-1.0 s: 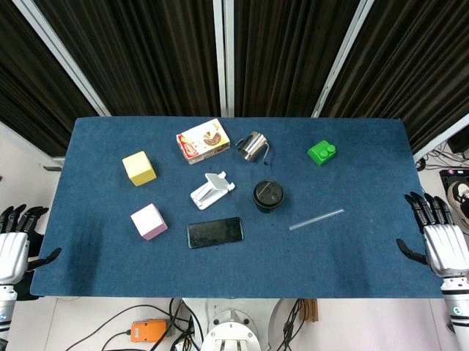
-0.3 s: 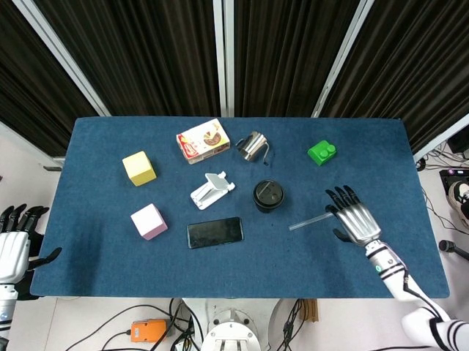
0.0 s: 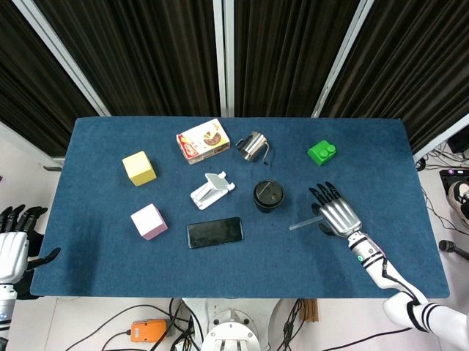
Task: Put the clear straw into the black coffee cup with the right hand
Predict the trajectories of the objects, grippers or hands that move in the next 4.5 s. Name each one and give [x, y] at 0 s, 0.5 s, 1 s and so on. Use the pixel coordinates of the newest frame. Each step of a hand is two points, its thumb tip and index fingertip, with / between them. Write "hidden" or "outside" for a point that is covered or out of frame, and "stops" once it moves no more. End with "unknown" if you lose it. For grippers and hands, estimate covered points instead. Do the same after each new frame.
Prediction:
clear straw: [317, 219] [317, 219] [314, 216] [298, 200] [282, 186] [271, 185] [267, 187] [270, 186] [276, 196] [276, 198]
right robot hand: [320, 224]/[313, 206] [314, 222]/[309, 208] [312, 219]/[309, 208] [297, 203]/[297, 195] [280, 188]/[281, 181] [269, 187]/[270, 179] [266, 189]/[266, 181] [273, 194]/[275, 157] [329, 199]/[339, 152] [374, 211]/[388, 165]

